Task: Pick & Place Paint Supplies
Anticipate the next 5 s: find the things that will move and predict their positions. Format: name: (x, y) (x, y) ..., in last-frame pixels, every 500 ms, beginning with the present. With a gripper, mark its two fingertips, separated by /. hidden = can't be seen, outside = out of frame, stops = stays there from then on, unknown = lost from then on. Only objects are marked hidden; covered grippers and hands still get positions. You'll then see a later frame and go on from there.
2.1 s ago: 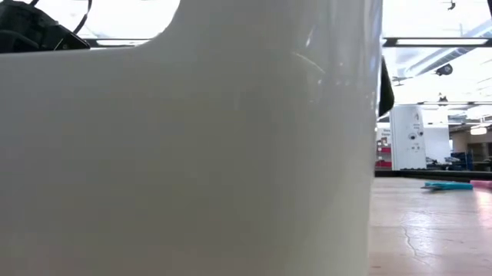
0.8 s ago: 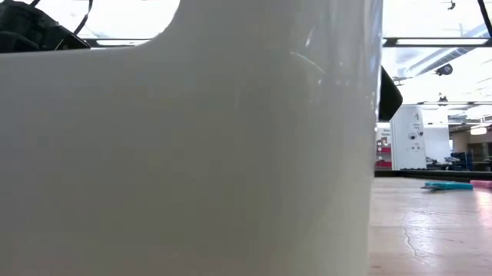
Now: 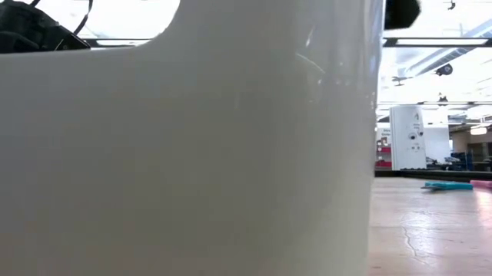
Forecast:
right gripper: (296, 23)/(284, 4) outside outside outside outside outside outside outside outside (315, 19)/(311, 15) (265, 84)/(261, 80)

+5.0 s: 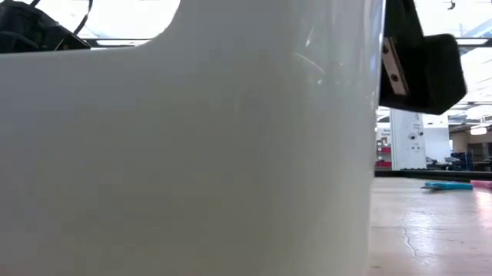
white plastic bin: (187, 144) (200, 144) (238, 144) (243, 144) stops
right gripper: (265, 84)/(261, 80) (254, 99)/(249, 91) (234, 96)/(227, 81) (261, 57)/(250, 35) (277, 34)/(264, 8) outside outside outside outside outside outside

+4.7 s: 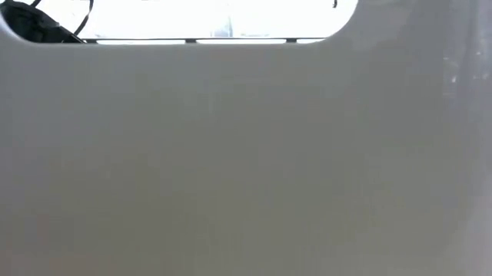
right gripper: outside outside outside outside (270, 34)/(273, 24) (242, 74)/(237, 65) (241, 61)/(230, 44) (289, 43)/(278, 23) outside outside outside

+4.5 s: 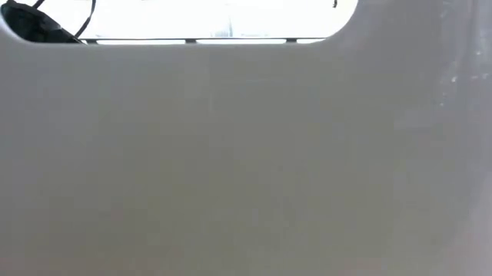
right gripper: outside outside outside outside outside outside outside outside outside (267, 90)/(260, 73) (277, 63)/(274, 36)

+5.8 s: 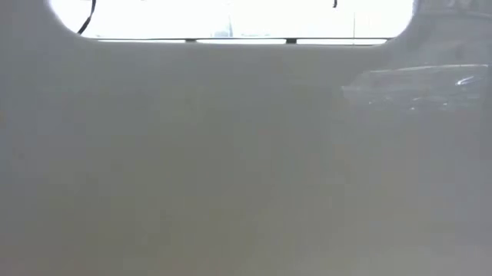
right gripper: outside outside outside outside outside outside outside outside outside (310, 22)/(306, 20) (267, 78)/(263, 72)

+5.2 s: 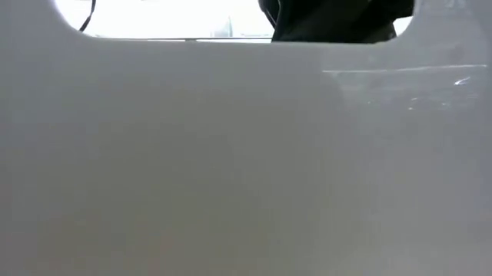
right gripper: (250, 100)/(246, 92) (244, 91)/(241, 73) outside outside (387, 46)/(394, 40) (392, 82)/(399, 75) (400, 130)/(411, 126) (400, 157)/(415, 153) (400, 169)/(415, 165) (378, 155)/(392, 152) (356, 141)/(369, 139)

